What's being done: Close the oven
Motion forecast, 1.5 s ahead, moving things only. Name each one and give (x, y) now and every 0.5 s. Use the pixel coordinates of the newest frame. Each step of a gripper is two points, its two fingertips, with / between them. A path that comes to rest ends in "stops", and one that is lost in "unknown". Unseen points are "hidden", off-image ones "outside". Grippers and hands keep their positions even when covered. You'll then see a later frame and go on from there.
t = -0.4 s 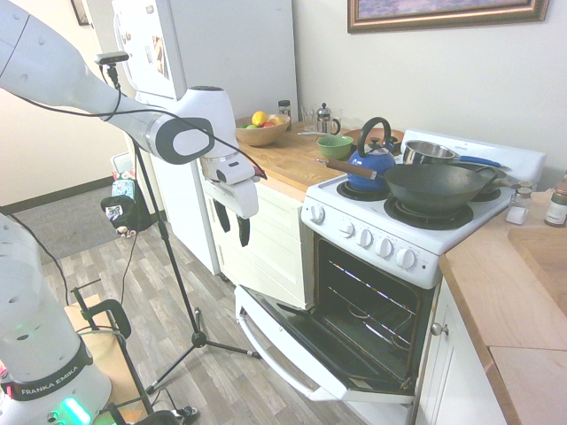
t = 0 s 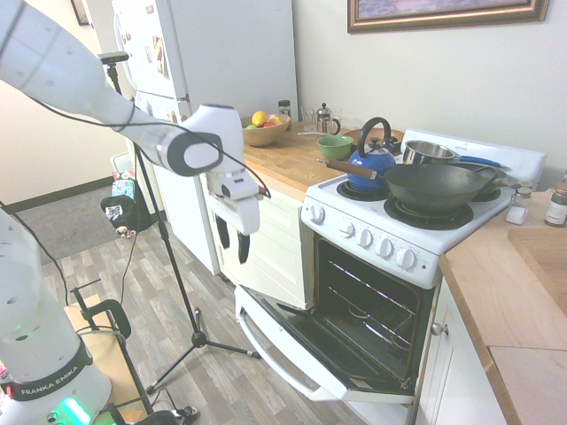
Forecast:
white robot gripper with black fingers: (226, 248)/(243, 263) (242, 314)/(256, 333) (250, 342)/(267, 363) (256, 339)/(272, 359)

